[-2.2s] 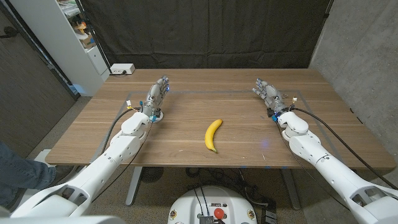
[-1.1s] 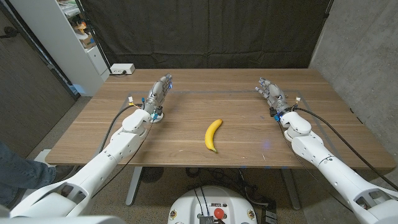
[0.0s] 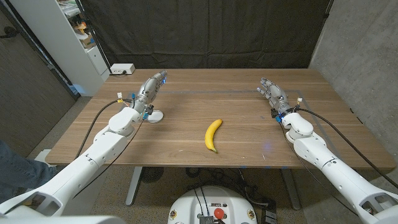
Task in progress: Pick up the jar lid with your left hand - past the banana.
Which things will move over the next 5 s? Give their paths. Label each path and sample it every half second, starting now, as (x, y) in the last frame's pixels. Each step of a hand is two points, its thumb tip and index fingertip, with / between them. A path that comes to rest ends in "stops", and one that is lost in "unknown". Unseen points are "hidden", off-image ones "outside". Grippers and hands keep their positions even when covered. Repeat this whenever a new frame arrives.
left robot hand: (164, 77)/(165, 71) (160, 75)/(162, 70) (157, 73)/(158, 68) (155, 71)/(152, 66) (151, 71)/(147, 64) (149, 74)/(143, 62) (148, 76)/(140, 61) (149, 80)/(142, 63) (150, 84)/(144, 66) (151, 88)/(146, 68) (148, 91)/(144, 72)

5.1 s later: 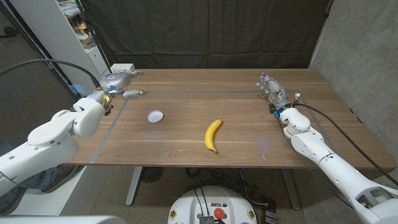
left robot hand: (147, 92)/(144, 73) (147, 97)/(146, 78) (148, 101)/(146, 83) (150, 105)/(148, 89) (152, 109)/(151, 94) (156, 112)/(154, 97) (158, 113)/(156, 99) (159, 115)/(158, 101) (160, 117)/(160, 103) stops

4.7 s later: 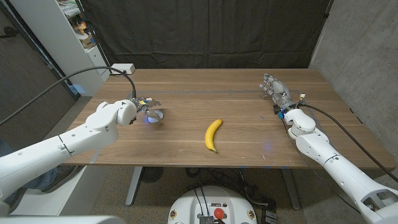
white jar lid: (155, 116) (155, 116) (155, 116) (155, 116) (155, 117) (154, 117) (155, 118) (155, 118) (155, 117) (153, 114) (151, 107)
left robot hand: (160, 118)/(160, 104) (161, 119)/(162, 105) (162, 120)/(163, 107) (163, 122)/(164, 108) (164, 121)/(165, 108) (162, 120)/(166, 107) (162, 119)/(167, 108) (162, 118)/(168, 108) (162, 117)/(167, 106) (161, 113)/(165, 100) (160, 107)/(164, 94)

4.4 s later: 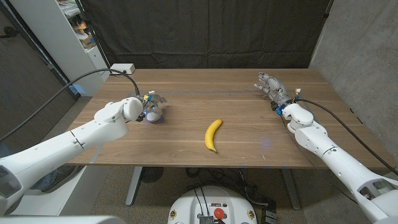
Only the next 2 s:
white jar lid: (154, 115) (152, 109) (150, 102) (148, 95) (146, 89)
left robot hand: (161, 114)/(165, 101) (160, 108)/(164, 95) (158, 102)/(163, 88) (157, 94)/(161, 81) (155, 88)/(160, 75)

